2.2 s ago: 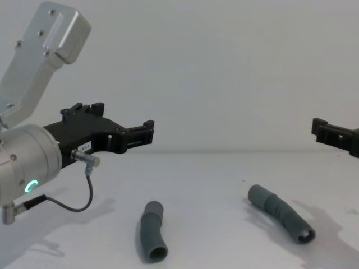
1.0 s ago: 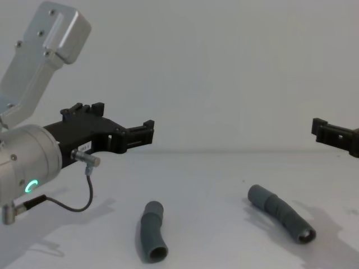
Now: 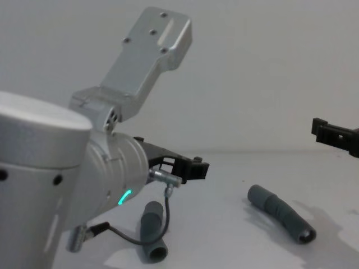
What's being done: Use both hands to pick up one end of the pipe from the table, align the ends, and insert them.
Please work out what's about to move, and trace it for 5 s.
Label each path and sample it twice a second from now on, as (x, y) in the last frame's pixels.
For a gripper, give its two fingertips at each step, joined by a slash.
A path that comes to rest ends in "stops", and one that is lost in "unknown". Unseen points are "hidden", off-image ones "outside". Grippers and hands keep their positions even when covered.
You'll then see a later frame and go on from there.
robot's left gripper: (142, 142)/(196, 163) (130, 149)/(188, 170) (121, 171)/(183, 186) (115, 186)/(175, 195) (110, 186)/(168, 195) (118, 197)/(174, 205) (128, 205)/(182, 212) (134, 212)/(188, 219) (143, 215)/(189, 221) (155, 215)/(182, 219) (159, 215)/(178, 218)

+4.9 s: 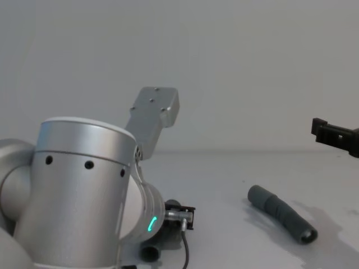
gray hose with white connector: (159, 229) (162, 210) (160, 186) (156, 166) (151, 152) (139, 160) (128, 168) (127, 175) (134, 178) (137, 178) (137, 178)
robot's left gripper: (159, 215)/(178, 218) (161, 204)/(179, 207) (158, 164)/(175, 169) (161, 141)/(177, 146) (164, 140)/(177, 147) (159, 149)/(168, 158) (153, 161)/(158, 173) (155, 169)/(156, 182) (162, 172)/(162, 185) (164, 172)/(164, 184) (164, 172)/(165, 184)
robot's right gripper: (314, 123)/outside (314, 123)/outside (314, 123)/outside (314, 123)/outside (314, 123)/outside (314, 123)/outside (314, 123)/outside (314, 123)/outside (314, 123)/outside (313, 123)/outside (297, 143)/(346, 133)

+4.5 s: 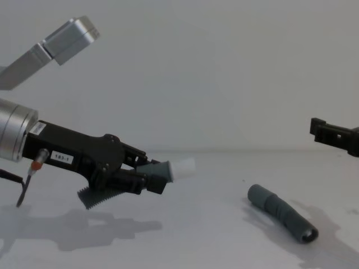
gray hose with socket end: (282, 212) (282, 212) (282, 212) (282, 212) (282, 212) (282, 212) (282, 212) (282, 212) (280, 213) (278, 209) (276, 203)
robot's right gripper: (313, 123)/outside (297, 143)/(346, 133) (281, 185)/(327, 169) (268, 195)/(311, 178) (264, 201)/(306, 183) (264, 206)/(306, 189) (261, 212)/(303, 195) (256, 216)/(297, 198) (260, 218)/(289, 205) (273, 217)/(283, 212) (269, 209)/(278, 204)

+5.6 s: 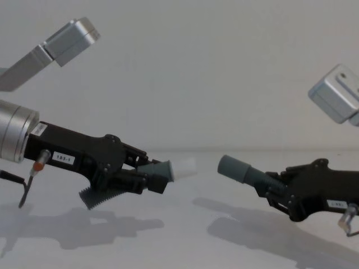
gray hose with socket end: (265, 183) (260, 172) (261, 171) (275, 179) (289, 181) (294, 171) (287, 158) (279, 155) (274, 155) (269, 155) (266, 155)
robot's right gripper: (258, 187)/(264, 179) (252, 176)/(257, 166) (255, 176)/(256, 163) (270, 186)/(269, 171) (288, 196)/(286, 179) (289, 178)/(287, 162) (281, 164)/(280, 149) (269, 158)/(268, 143) (267, 157)/(265, 143) (264, 159)/(262, 146) (262, 160)/(261, 147)

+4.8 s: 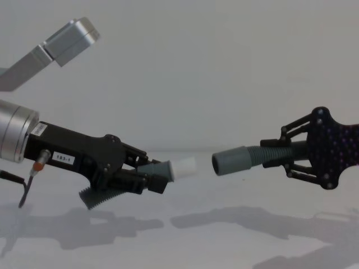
gray hose with white connector: (138, 178) (140, 178) (144, 177) (148, 177) (155, 174) (159, 173) (160, 173) (160, 173) (160, 175) (161, 177) (162, 179)
robot's left gripper: (165, 172)/(165, 184) (166, 171)/(167, 184) (170, 171)/(171, 183) (174, 170)/(175, 182) (181, 168)/(182, 180) (184, 167)/(186, 179) (186, 166)/(187, 178) (185, 167)/(186, 179) (185, 168)/(187, 180) (186, 170)/(188, 182) (186, 172)/(188, 184)

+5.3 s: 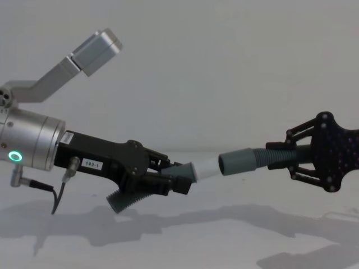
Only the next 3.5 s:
gray hose with white connector: (163, 180) (165, 182) (165, 182) (167, 180) (169, 179) (172, 179) (175, 177) (177, 176)
robot's left gripper: (187, 173)/(189, 185) (189, 175)/(191, 186) (189, 175)/(191, 186) (190, 172)/(192, 184) (193, 171)/(195, 183) (197, 171)/(199, 182) (198, 169)/(201, 180) (203, 167)/(206, 178)

